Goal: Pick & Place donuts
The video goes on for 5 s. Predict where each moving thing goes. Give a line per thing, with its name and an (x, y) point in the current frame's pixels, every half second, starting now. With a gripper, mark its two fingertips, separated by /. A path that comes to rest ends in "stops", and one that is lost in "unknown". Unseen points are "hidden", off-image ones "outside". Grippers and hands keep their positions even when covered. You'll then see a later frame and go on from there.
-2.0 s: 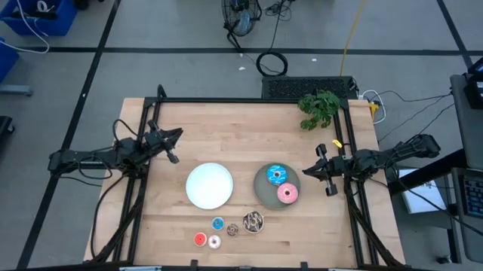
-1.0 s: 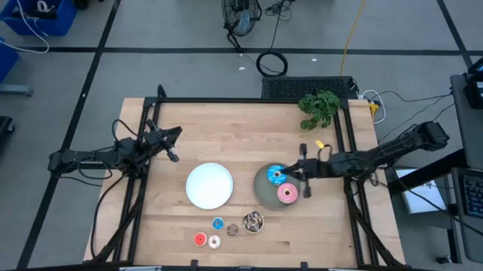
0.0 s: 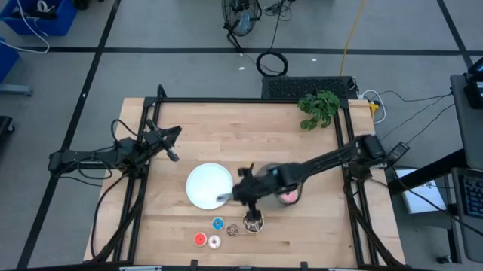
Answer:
large chocolate striped donut: (254, 222) (254, 222) (254, 222) (254, 222) (254, 222) (254, 222) (254, 222) (254, 222) (255, 221) (262, 213) (270, 206)
robot's right gripper: (233, 199)/(233, 199) (246, 209)/(245, 206) (246, 219)/(244, 209) (246, 221)/(244, 211) (251, 223)/(249, 213) (254, 221)/(252, 212) (253, 220)/(250, 210) (255, 223)/(253, 211) (251, 220)/(250, 216) (249, 217)/(249, 216) (254, 207)/(254, 206)

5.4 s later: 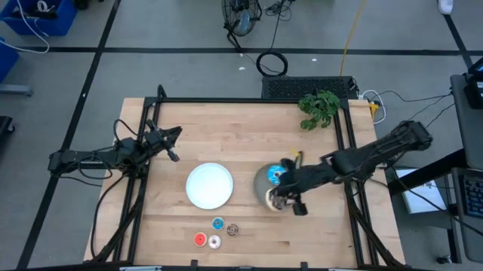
large chocolate striped donut: (275, 199) (290, 190) (294, 182) (286, 182) (277, 190) (274, 187) (270, 180) (263, 188) (264, 193) stops
robot's right gripper: (272, 195)/(272, 194) (290, 183)/(290, 182) (292, 178)/(292, 177) (283, 177)/(283, 177) (273, 185)/(273, 185) (273, 186)/(273, 185) (269, 175)/(269, 175) (263, 184)/(263, 183) (263, 191)/(263, 191) stops

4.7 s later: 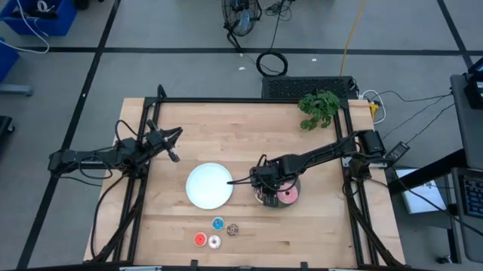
robot's left gripper: (182, 127)/(183, 129) (182, 127)/(183, 129) (182, 127)/(184, 129) (183, 128)/(184, 129) (183, 128)/(184, 129) (183, 128)/(184, 129) (183, 128)/(184, 129) (182, 127)/(183, 129) (182, 127)/(183, 128) (184, 129)/(185, 131) (195, 155)/(195, 157)
robot's right gripper: (263, 190)/(263, 190) (262, 192)/(263, 188) (263, 193)/(263, 187) (262, 190)/(263, 182) (262, 191)/(262, 182) (262, 188)/(262, 176) (274, 171)/(274, 163) (291, 157)/(291, 157) (296, 160)/(296, 160) stops

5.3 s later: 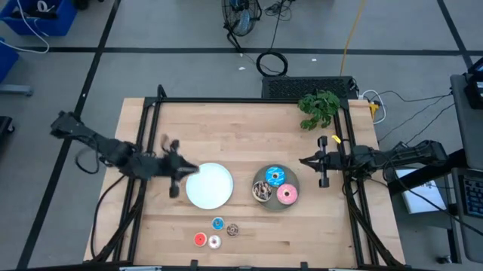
robot's left gripper: (201, 168)/(201, 170) (208, 190)/(208, 192) (213, 212)/(213, 214) (222, 224)/(222, 228) (236, 224)/(234, 234) (229, 230)/(228, 240) (205, 235)/(205, 246) stops

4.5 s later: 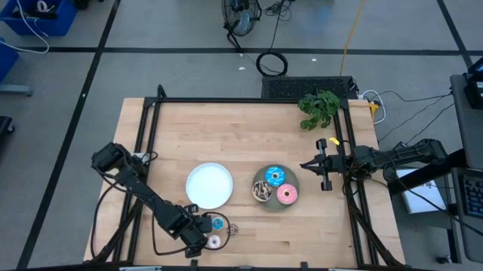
robot's left gripper: (201, 230)/(202, 240) (202, 234)/(203, 243) (201, 239)/(201, 241) (200, 230)/(200, 231) (199, 200)/(199, 200) (193, 193)/(193, 193) (184, 178)/(184, 179) (192, 174)/(192, 175) (210, 176)/(210, 177) (213, 172)/(213, 173) (214, 172)/(214, 174)

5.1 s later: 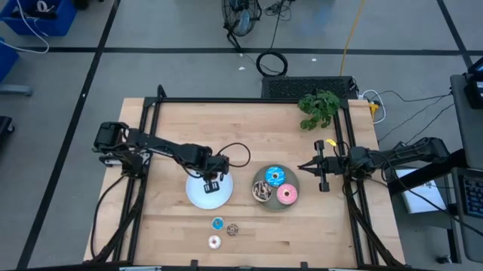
robot's left gripper: (214, 173)/(214, 174) (214, 171)/(215, 175) (212, 169)/(214, 176) (212, 163)/(215, 172) (226, 205)/(226, 213) (225, 219)/(224, 221) (243, 216)/(242, 222) (239, 221)/(236, 231) (236, 221)/(234, 232) (237, 224)/(234, 234) (235, 229)/(235, 229)

